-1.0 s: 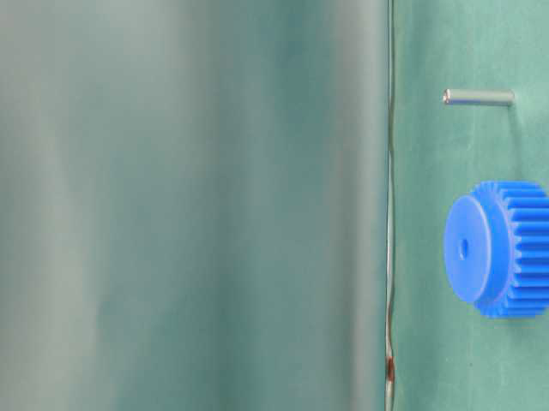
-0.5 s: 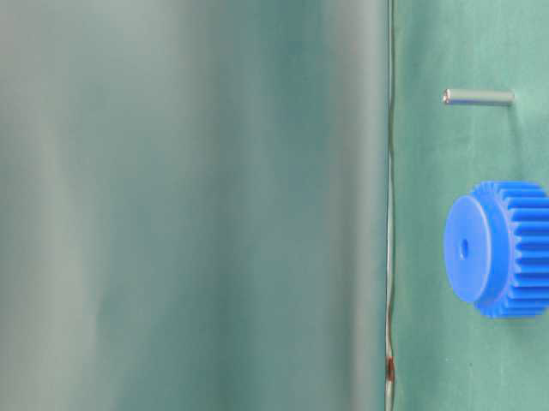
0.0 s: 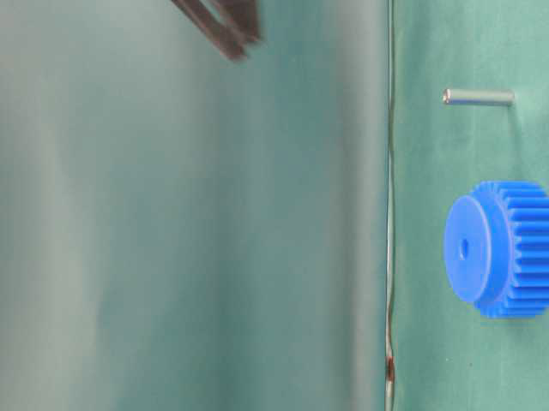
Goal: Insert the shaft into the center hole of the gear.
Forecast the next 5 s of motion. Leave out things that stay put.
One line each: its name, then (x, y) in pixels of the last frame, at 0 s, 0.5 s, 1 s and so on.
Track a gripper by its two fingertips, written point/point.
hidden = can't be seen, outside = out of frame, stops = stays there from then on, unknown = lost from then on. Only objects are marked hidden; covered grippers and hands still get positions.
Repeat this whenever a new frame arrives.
silver metal shaft: (479, 98) (479, 98) (479, 98) (479, 98) (458, 98) (391, 115) (385, 191) (400, 261) (429, 259) (428, 253) (421, 249)
black robot gripper: (257, 41)/(241, 58) (410, 102)/(380, 101) (440, 101)/(420, 101) (464, 100)/(453, 100) (441, 102)/(432, 102) (374, 118)/(365, 118) (367, 196)/(359, 194) (381, 268)/(374, 265) (413, 268)/(404, 265) (412, 262)/(404, 259) (405, 257)/(396, 254)

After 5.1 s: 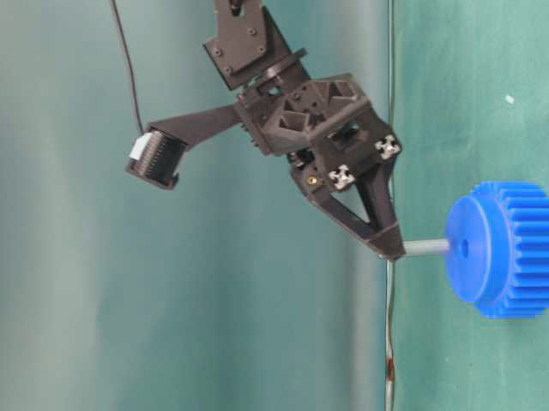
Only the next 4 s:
silver metal shaft: (414, 248) (434, 242) (433, 241) (426, 240) (446, 247) (473, 248) (479, 248) (484, 248) (486, 248)
black robot gripper: (398, 256)/(389, 253) (417, 252)/(408, 249) (416, 249)/(407, 247) (410, 248)/(401, 245) (432, 255)/(423, 251) (458, 256)/(449, 253) (464, 256)/(454, 253) (378, 251)/(366, 243) (274, 194)/(267, 186)

